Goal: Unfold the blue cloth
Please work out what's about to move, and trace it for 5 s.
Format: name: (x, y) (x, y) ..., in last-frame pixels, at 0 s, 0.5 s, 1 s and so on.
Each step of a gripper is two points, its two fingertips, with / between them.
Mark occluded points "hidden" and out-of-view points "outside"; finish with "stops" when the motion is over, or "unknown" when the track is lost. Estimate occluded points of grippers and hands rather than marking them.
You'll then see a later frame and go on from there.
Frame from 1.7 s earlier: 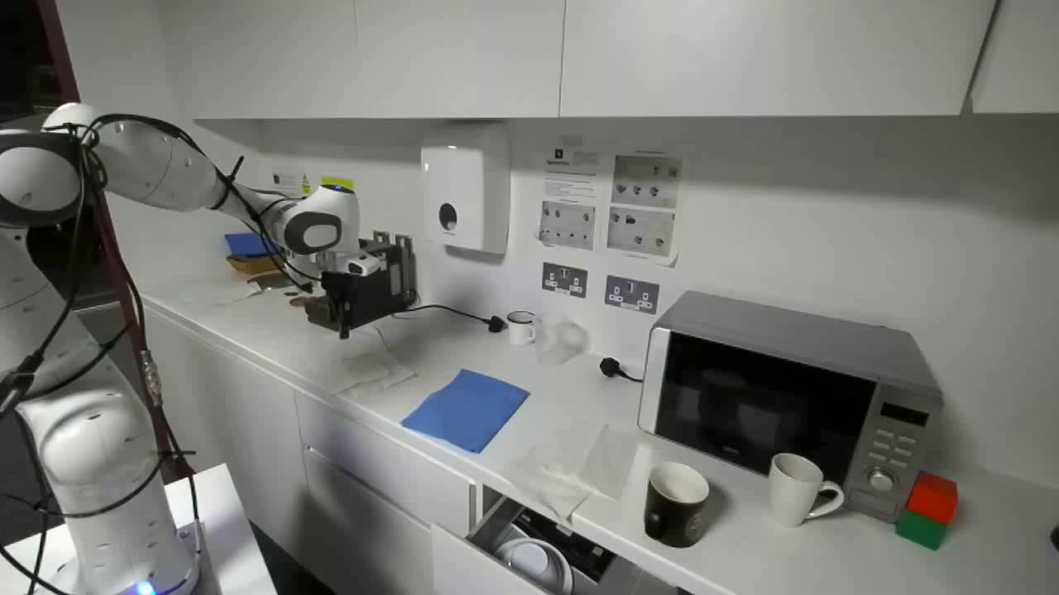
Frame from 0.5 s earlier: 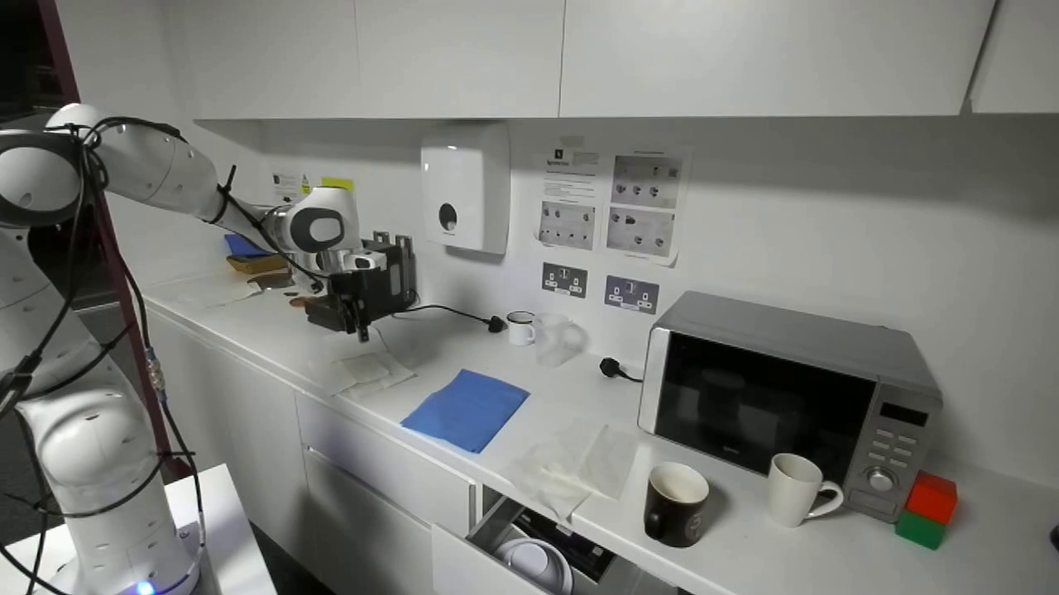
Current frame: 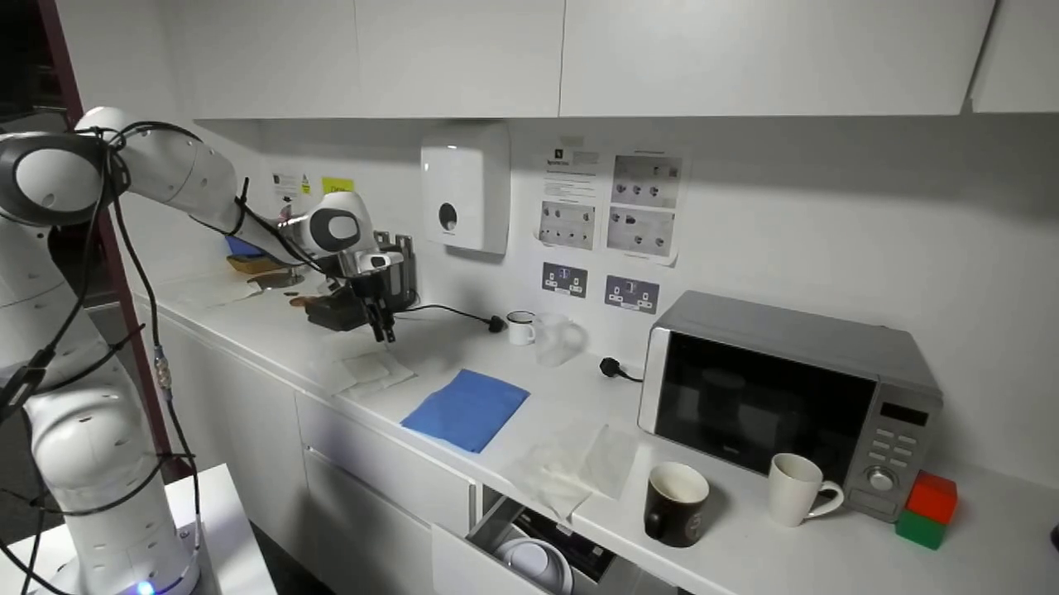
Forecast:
gripper: (394, 344)/(384, 340) (415, 340)/(410, 343) (405, 335)/(400, 345) (398, 328)/(385, 343) (398, 328)/(385, 343) (398, 329)/(385, 345) (396, 335)/(385, 352) (406, 337)/(395, 360) (416, 347)/(404, 370) (419, 349)/(405, 371) (425, 355)/(409, 375)

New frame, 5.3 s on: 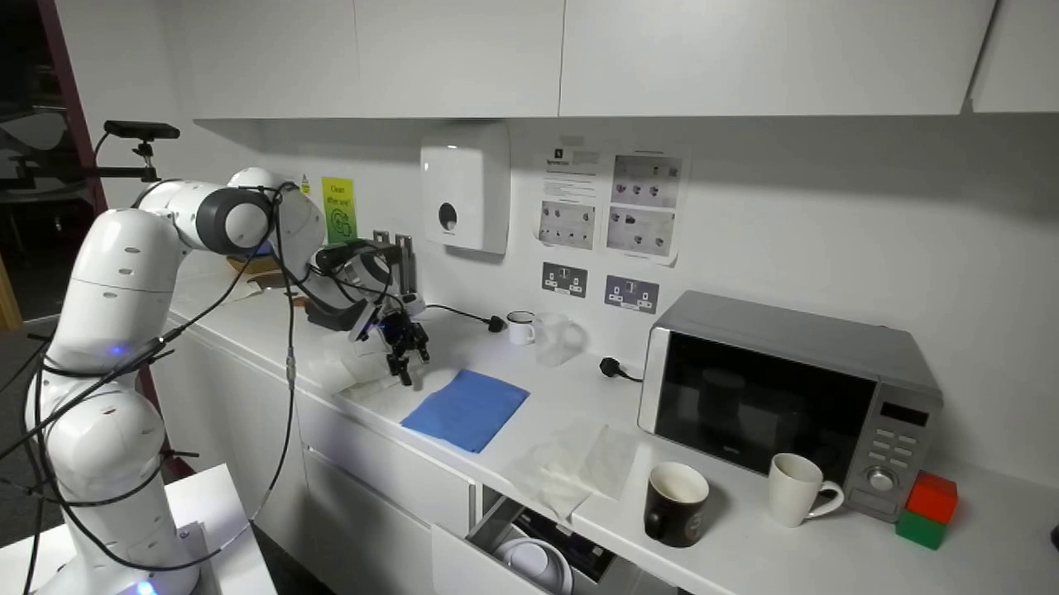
gripper: (427, 363)/(410, 384) (428, 367)/(411, 388) (433, 371)/(415, 392) (432, 372)/(414, 393) (433, 377)/(415, 399) (439, 375)/(421, 397) (443, 373)/(425, 394) (445, 376)/(427, 397) stops

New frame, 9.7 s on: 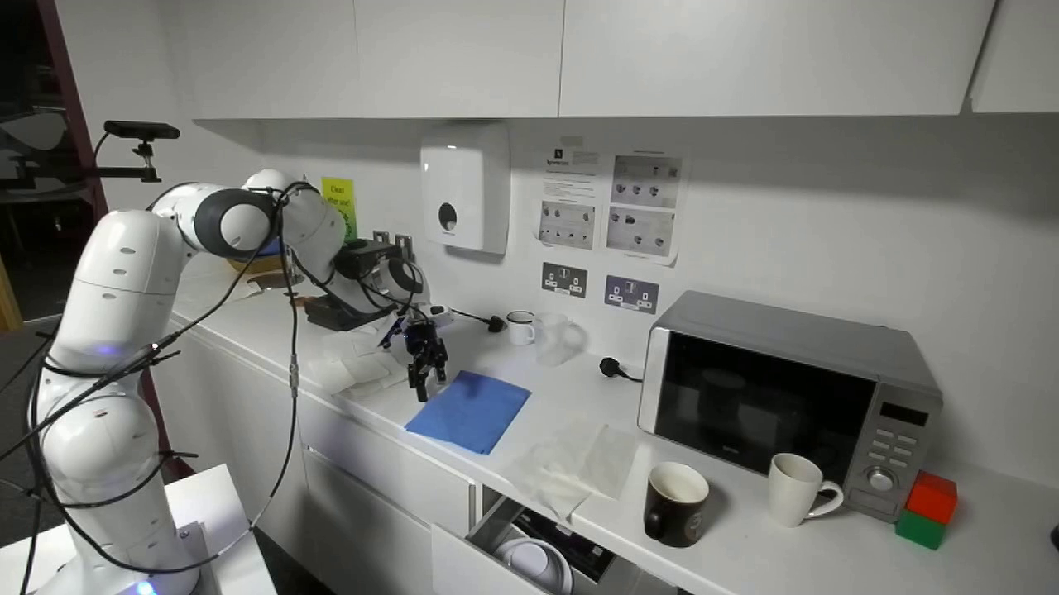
gripper: (442, 384)/(425, 401) (444, 385)/(427, 402) (446, 386)/(428, 403) (448, 385)/(429, 402) (451, 387)/(432, 403) (452, 390)/(433, 406) (453, 394)/(436, 408) (449, 403)/(443, 408) (446, 405)/(445, 406) (433, 396)/(433, 396) (427, 377)/(427, 377)

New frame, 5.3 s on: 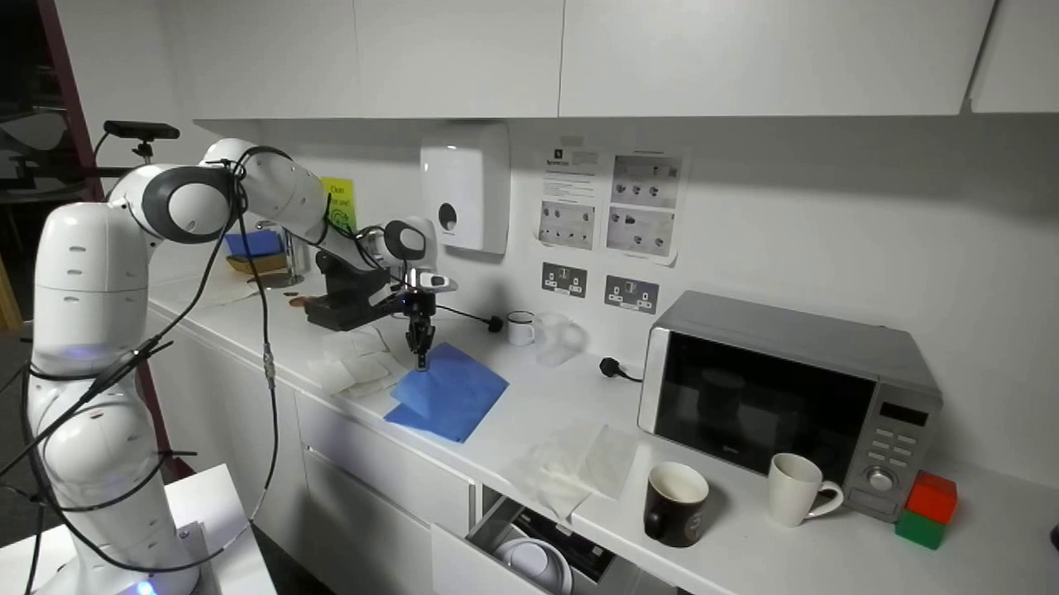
blue cloth: (448, 393) (433, 387) (420, 385) (419, 387) (419, 385) (419, 385) (419, 385) (421, 385) (435, 388) stops
gripper: (422, 371)/(422, 371) (410, 362)/(410, 362) (402, 353)/(402, 353) (404, 357)/(403, 357) (411, 356)/(411, 356) (413, 355)/(413, 355) (413, 355)/(413, 355) (418, 353)/(418, 353) (442, 346)/(442, 345) stops

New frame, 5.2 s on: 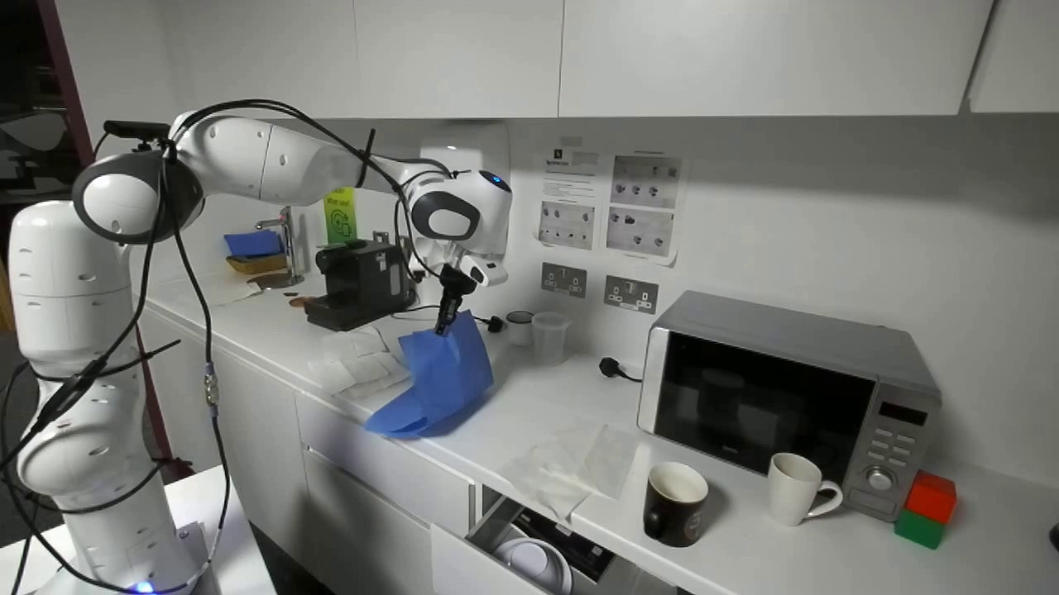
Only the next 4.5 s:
blue cloth: (440, 380) (439, 374) (443, 375) (448, 377) (456, 381) (470, 390) (477, 399) stops
gripper: (439, 336)/(439, 335) (439, 327)/(439, 327) (448, 331)/(448, 331) (459, 335)/(459, 334) (466, 335)/(466, 334) (483, 348)/(483, 348) (499, 362)/(499, 362) (507, 367)/(507, 367) (513, 374)/(512, 373) (518, 386)/(514, 369)

